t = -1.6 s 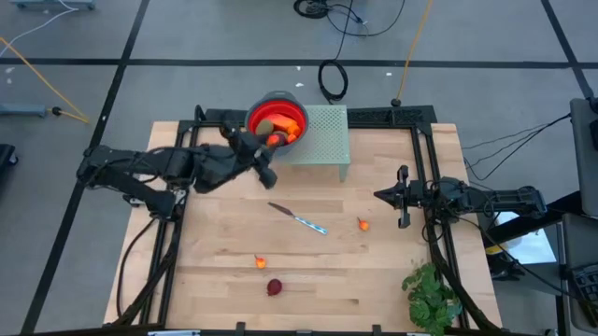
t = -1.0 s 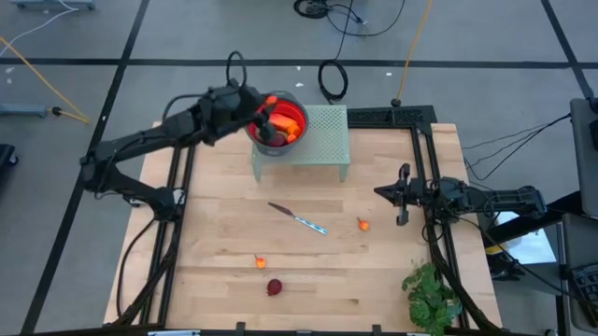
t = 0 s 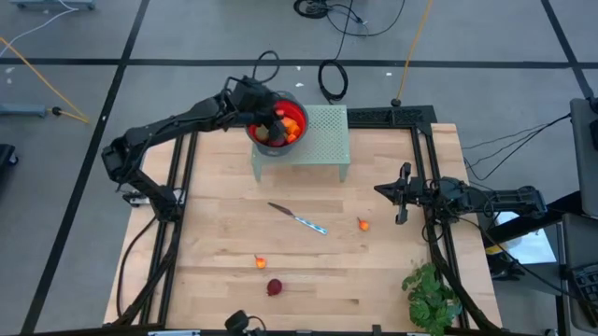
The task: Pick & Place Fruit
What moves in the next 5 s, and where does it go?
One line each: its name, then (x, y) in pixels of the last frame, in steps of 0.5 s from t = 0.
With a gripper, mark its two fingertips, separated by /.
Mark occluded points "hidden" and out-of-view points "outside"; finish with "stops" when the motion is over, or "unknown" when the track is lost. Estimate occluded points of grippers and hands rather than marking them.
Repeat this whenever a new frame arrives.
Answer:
robot's left gripper: (279, 112)/(283, 116) (275, 111)/(280, 116) (274, 99)/(282, 107) (284, 134)/(287, 140) (287, 196)/(287, 197) (286, 224)/(286, 224) (285, 242)/(285, 242) (266, 255)/(267, 255) (258, 257)/(259, 256) (249, 258)/(260, 256) (251, 262)/(267, 257)

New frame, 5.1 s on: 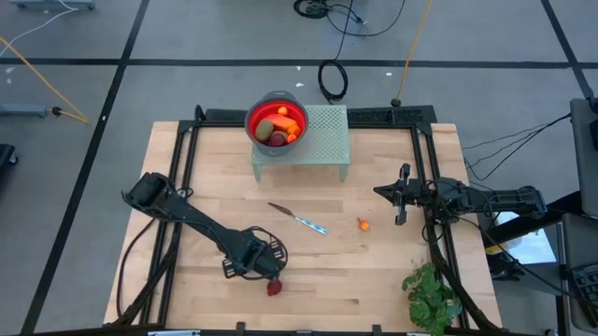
small orange pepper: hidden hidden hidden hidden hidden hidden hidden (296, 227) (309, 218) (309, 225) (297, 176)
robot's left gripper: (250, 265)/(266, 259) (251, 264)/(267, 258) (252, 268)/(267, 263) (255, 267)/(263, 264) (256, 267)/(262, 264) (262, 265)/(269, 262) (264, 256)/(271, 255) (299, 227)/(303, 233) (314, 214)/(316, 224) (315, 220)/(316, 232) (301, 174)/(306, 180)

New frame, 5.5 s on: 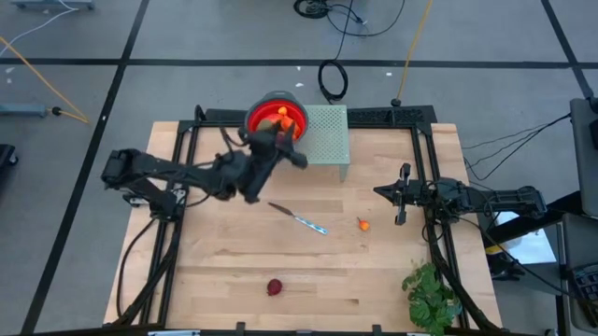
small orange pepper: (287, 123) (283, 88) (278, 83) hidden hidden hidden (295, 117) stops
robot's left gripper: (286, 118)/(294, 122) (282, 83)/(290, 87) (279, 81)/(285, 85) (280, 102)/(286, 105) (281, 113)/(287, 116) (281, 113)/(287, 116) (278, 104)/(288, 110) (301, 103)/(306, 107) (315, 148)/(315, 148) (310, 177)/(311, 177) (316, 216)/(316, 216)

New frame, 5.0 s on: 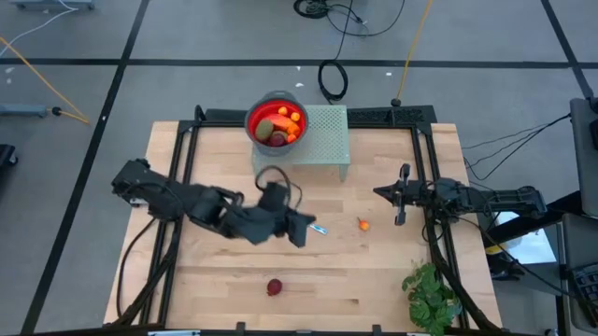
robot's left gripper: (316, 216)/(316, 216) (316, 284)/(316, 284) (294, 303)/(294, 303) (276, 292)/(276, 292) (278, 281)/(278, 281) (276, 283)/(279, 285) (270, 280)/(285, 289) (266, 281)/(287, 294) (264, 285)/(285, 295) (264, 282)/(284, 293) (267, 284)/(280, 291)

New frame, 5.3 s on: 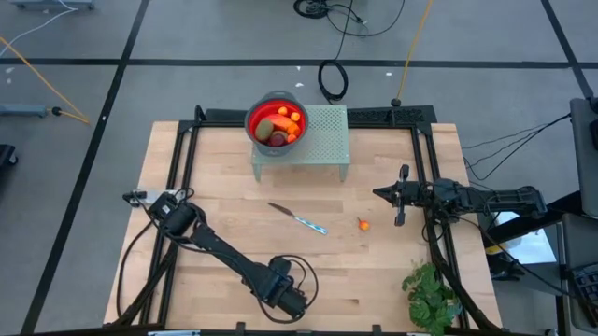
red onion: hidden hidden hidden hidden (326, 262) (337, 248) (337, 223) (336, 202) (333, 197) (320, 185) (303, 141)
robot's left gripper: (268, 285)/(278, 291) (268, 287)/(280, 292) (266, 285)/(278, 290) (288, 269)/(298, 278) (329, 254)/(335, 269) (340, 249)/(344, 267) (339, 228)/(347, 244) (336, 197)/(343, 202) (336, 194)/(342, 197) (317, 183)/(329, 188) (301, 137)/(314, 144)

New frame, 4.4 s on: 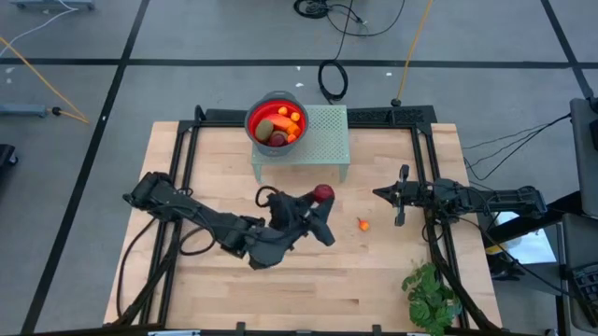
red onion: (323, 194) (306, 150) (291, 113) (280, 95) (275, 90) hidden hidden (276, 105) stops
robot's left gripper: (321, 188)/(332, 193) (304, 148)/(317, 154) (287, 104)/(299, 113) (276, 90)/(287, 98) (274, 91)/(284, 98) (270, 107)/(279, 114) (266, 108)/(274, 116) (269, 108)/(277, 116) (267, 106)/(278, 118) (265, 104)/(277, 117) (255, 95)/(269, 107)

